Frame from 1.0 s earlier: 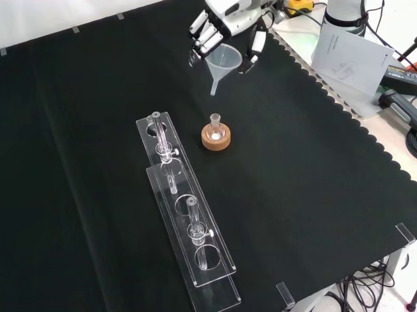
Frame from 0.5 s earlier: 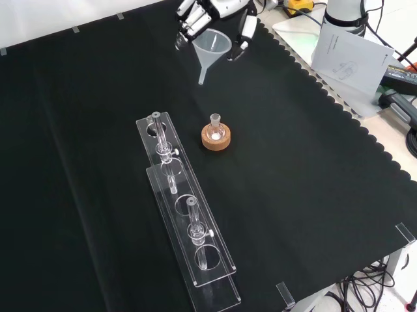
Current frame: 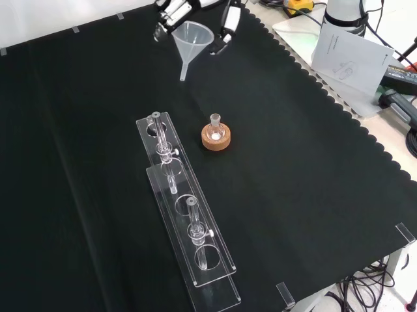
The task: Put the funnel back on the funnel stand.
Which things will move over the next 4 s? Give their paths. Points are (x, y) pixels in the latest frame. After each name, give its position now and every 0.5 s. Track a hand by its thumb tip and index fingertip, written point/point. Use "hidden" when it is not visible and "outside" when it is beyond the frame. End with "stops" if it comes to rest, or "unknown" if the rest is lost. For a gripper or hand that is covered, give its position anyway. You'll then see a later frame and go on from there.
translucent plastic funnel: (192, 44) (173, 56) (165, 71) (158, 86) (158, 93) (158, 102) (155, 116) (154, 120) (154, 120)
white five-fingered robot hand: (212, 53)/(163, 38) (194, 66)/(142, 53) (186, 81)/(134, 72) (180, 95)/(127, 91) (180, 102)/(127, 99) (179, 110)/(127, 109) (191, 116)/(127, 115) (203, 101)/(134, 94) (211, 75)/(145, 60)

